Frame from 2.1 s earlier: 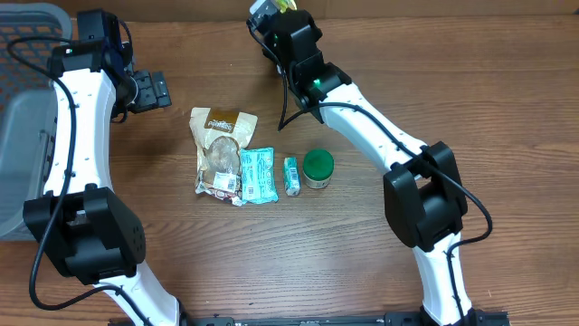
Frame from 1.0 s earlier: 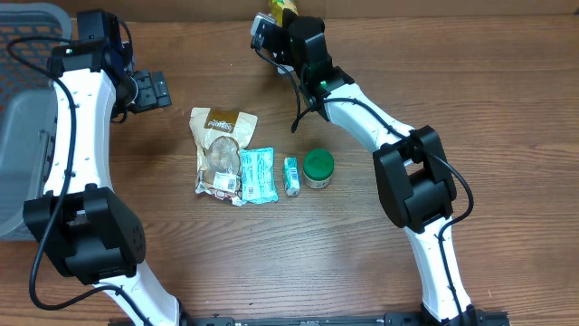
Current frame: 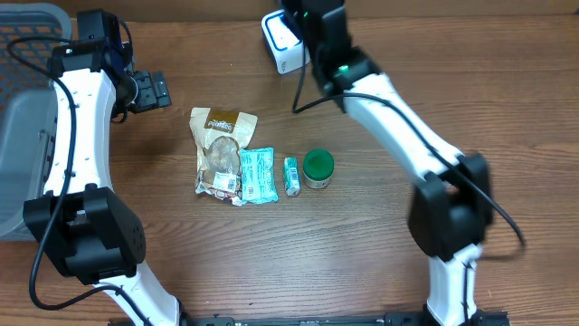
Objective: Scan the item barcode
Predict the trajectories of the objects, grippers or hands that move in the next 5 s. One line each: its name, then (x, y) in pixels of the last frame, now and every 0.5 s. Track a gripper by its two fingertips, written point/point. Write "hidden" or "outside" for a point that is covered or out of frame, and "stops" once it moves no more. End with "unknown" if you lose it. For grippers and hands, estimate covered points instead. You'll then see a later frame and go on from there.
yellow bottle with silver cap: hidden hidden (449, 92) (449, 133) (446, 138) stops
robot's right gripper: outside (398, 37)/(412, 34) (457, 91)/(470, 95) (449, 124)/(462, 128) (444, 125)/(459, 130) (434, 123)/(466, 134) (432, 74)/(473, 89) (391, 61)/(430, 69) (319, 102)/(358, 100) (302, 129)/(343, 128) (300, 145)/(341, 146)

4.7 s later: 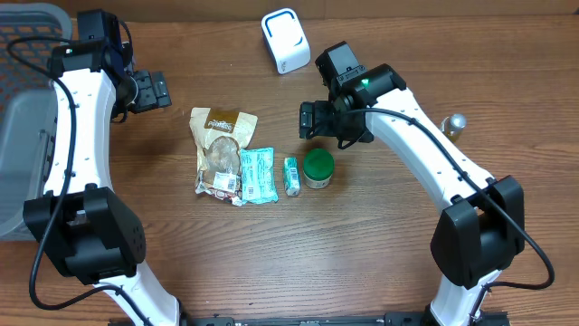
white jar with green lid: (318, 168) (318, 168) (321, 167) (325, 166) stops
robot's right gripper: (304, 133)/(346, 135) (298, 157)/(340, 157) (305, 166)/(336, 164) (318, 160)/(345, 158) (310, 163)/(351, 162) (311, 167)/(351, 169) (315, 166)/(349, 168) (309, 164)/(349, 166) (311, 164)/(348, 166) (315, 167)/(347, 168) (319, 166)/(344, 167)

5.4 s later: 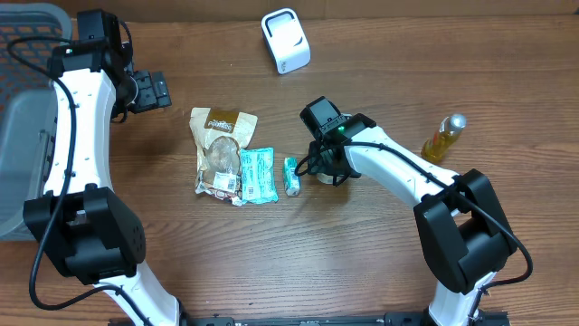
white jar with green lid: (329, 165) (329, 165) (332, 166) (339, 172) (317, 182) (304, 191) (300, 193) (296, 192) (296, 185) (322, 158) (305, 84)
robot's right gripper: (319, 166)/(345, 167) (314, 163)/(347, 165) (319, 164)/(342, 166) (333, 162)/(357, 165) (304, 177)/(327, 186) (289, 183)/(310, 197) (287, 184)/(309, 199) (282, 183)/(303, 200) (277, 177)/(297, 195) (312, 150)/(335, 155) (296, 84)/(321, 83)

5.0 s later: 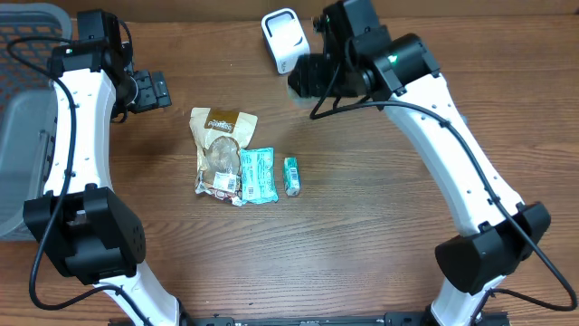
white jar with green lid: (305, 84) (290, 47) (282, 23) (282, 16) (283, 10) (286, 5) (317, 34) (378, 106) (385, 128) (387, 124) (392, 126)
robot's right gripper: (296, 84)/(321, 83) (280, 41)/(304, 37) (268, 34)/(289, 30) (274, 19)/(294, 16) (278, 23)/(298, 20) (278, 1)/outside (294, 7)/(318, 3) (369, 121)/(394, 120) (371, 126)/(395, 125) (374, 122)/(398, 120) (378, 131)/(402, 129)

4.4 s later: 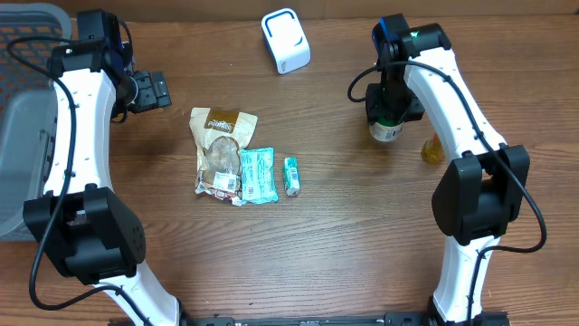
white jar with green lid: (386, 123) (391, 125) (396, 128) (400, 129) stops
robot's right gripper: (374, 122)/(398, 121) (378, 130)/(402, 128) (386, 131)/(410, 130) (378, 118)/(418, 117) (322, 104)/(360, 104) (284, 151)/(323, 144) (275, 179)/(313, 170) (272, 184)/(310, 174) (274, 183)/(310, 174) (275, 179)/(306, 171) (288, 174)/(303, 169)

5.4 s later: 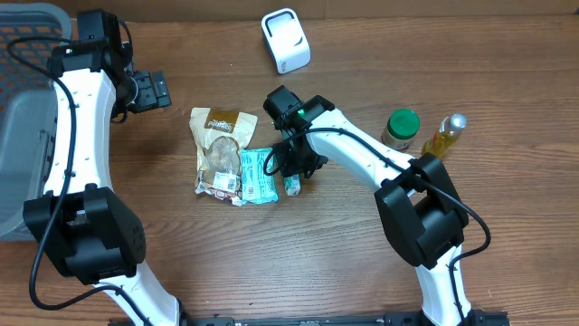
small teal tissue pack: (291, 176) (292, 176) (294, 176) (308, 164) (326, 145) (328, 145) (329, 144) (333, 142) (344, 144) stops
robot's right gripper: (289, 172)/(302, 168) (290, 172)/(300, 169) (291, 176)/(305, 172) (304, 171)/(309, 170) (329, 142)/(335, 140) (328, 142)/(335, 140) (318, 140)/(340, 136) (337, 124)/(341, 123) (343, 127)/(348, 127) (340, 131)/(347, 131) (335, 137)/(343, 137)

